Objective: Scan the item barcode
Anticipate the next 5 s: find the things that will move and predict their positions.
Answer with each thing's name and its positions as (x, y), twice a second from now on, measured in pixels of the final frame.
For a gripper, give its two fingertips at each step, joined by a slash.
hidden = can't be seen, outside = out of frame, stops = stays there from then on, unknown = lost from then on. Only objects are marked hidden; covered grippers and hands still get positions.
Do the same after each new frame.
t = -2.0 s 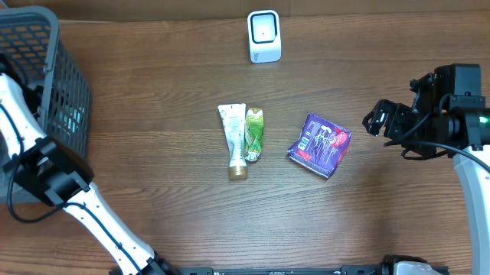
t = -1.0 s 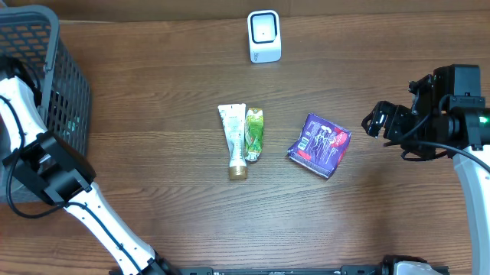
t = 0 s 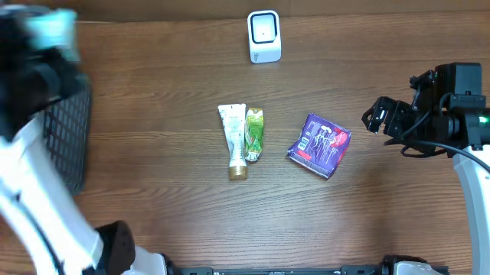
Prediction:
teal packet: (54, 35) (168, 110) (206, 147) (210, 153) stops
left gripper: (52, 46)/(57, 55) (169, 104)/(170, 122) (209, 134)/(209, 154) (207, 116)/(208, 139) (199, 87)/(200, 115) (193, 63)/(194, 95) stops
right gripper: (364, 118)/(372, 130) (364, 117)/(372, 129) (364, 116)/(372, 128) (347, 117)/(354, 128) (324, 119)/(332, 129) (310, 120)/(317, 131) (327, 123)/(335, 134) (328, 134)/(336, 141) (335, 138)/(341, 143) (337, 135)/(342, 141) (335, 123)/(341, 131)

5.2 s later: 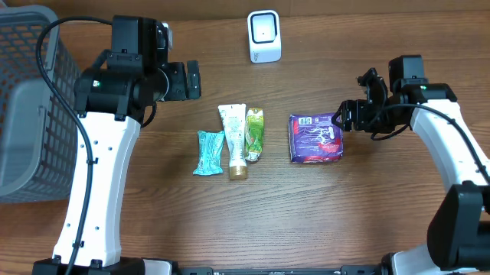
purple package: (316, 138) (316, 138) (316, 138) (316, 138) (314, 139) (312, 137) (316, 125) (308, 89) (322, 40) (321, 8) (302, 4)
right gripper: (334, 118)/(341, 128) (331, 123)/(339, 131) (329, 127)/(337, 133) (326, 132)/(335, 137) (323, 138)/(333, 142) (322, 139)/(331, 143) (327, 125)/(334, 129) (322, 91)/(328, 96) (334, 44)/(338, 49) (327, 11)/(331, 16) (303, 6)/(308, 10)

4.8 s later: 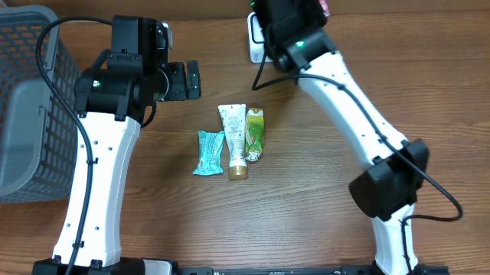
purple package: (306, 3) (294, 3) (283, 5) (280, 11) (280, 21) (279, 20) (284, 16) (283, 18) (319, 14) (358, 44) (379, 103)
right gripper: (306, 5)/(311, 9) (294, 6)/(299, 11) (281, 7)/(286, 12) (277, 11)/(281, 17) (278, 21)/(282, 26) (277, 21)/(281, 26) (282, 16)/(285, 22) (282, 19)/(285, 24) (322, 15)/(325, 22) (366, 46)/(370, 53) (395, 104)/(398, 110)

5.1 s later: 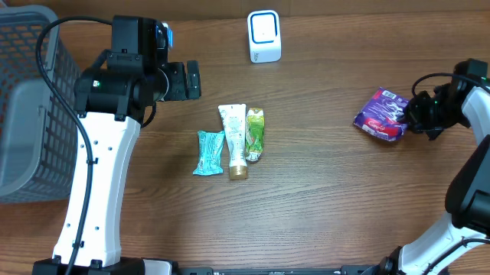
green pouch: (254, 134) (254, 134) (254, 134) (254, 134) (258, 135) (266, 135) (272, 135) (272, 135) (274, 134) (278, 131) (283, 128)
right gripper: (400, 116)/(404, 121) (353, 103)/(360, 110) (302, 98)/(310, 108) (251, 121)/(254, 142) (257, 125)/(260, 142) (273, 121)/(276, 138) (273, 122)/(281, 139) (255, 136)/(275, 148) (261, 141)/(287, 149) (270, 135)/(290, 142) (278, 130)/(292, 136)

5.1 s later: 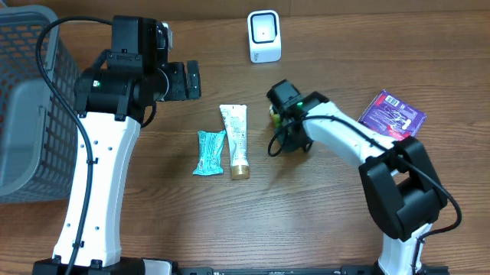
green pouch: (284, 128) (288, 128) (292, 128) (294, 126) (290, 119) (290, 96) (291, 65) (292, 34) (282, 24) (270, 19) (261, 20)
right gripper: (280, 128)/(292, 134) (281, 123)/(295, 127) (282, 117)/(297, 120) (283, 111)/(298, 113) (283, 103)/(293, 105) (287, 79)/(295, 83) (292, 46)/(299, 51) (297, 13)/(302, 20) (284, 10)/(290, 17) (266, 14)/(274, 21) (253, 19)/(263, 25)

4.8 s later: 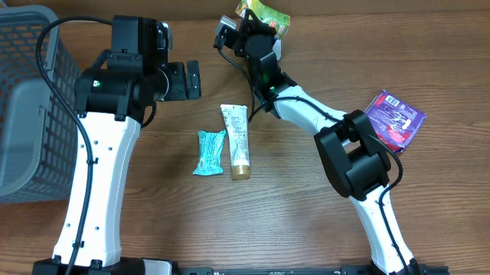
purple package: (390, 121) (390, 121) (390, 121) (390, 121) (390, 121) (397, 129) (403, 137) stops
green pouch: (263, 17) (256, 24) (256, 25) (325, 15) (340, 86) (355, 96) (371, 106) stops
right gripper: (256, 17)/(265, 23) (248, 23)/(260, 29) (247, 24)/(260, 31) (317, 20)/(322, 27) (335, 78)/(345, 79) (360, 86)/(368, 92) (384, 93)/(392, 104) (361, 53)/(383, 78) (278, 95)/(293, 104) (241, 124)/(255, 129) (228, 136)/(245, 142)

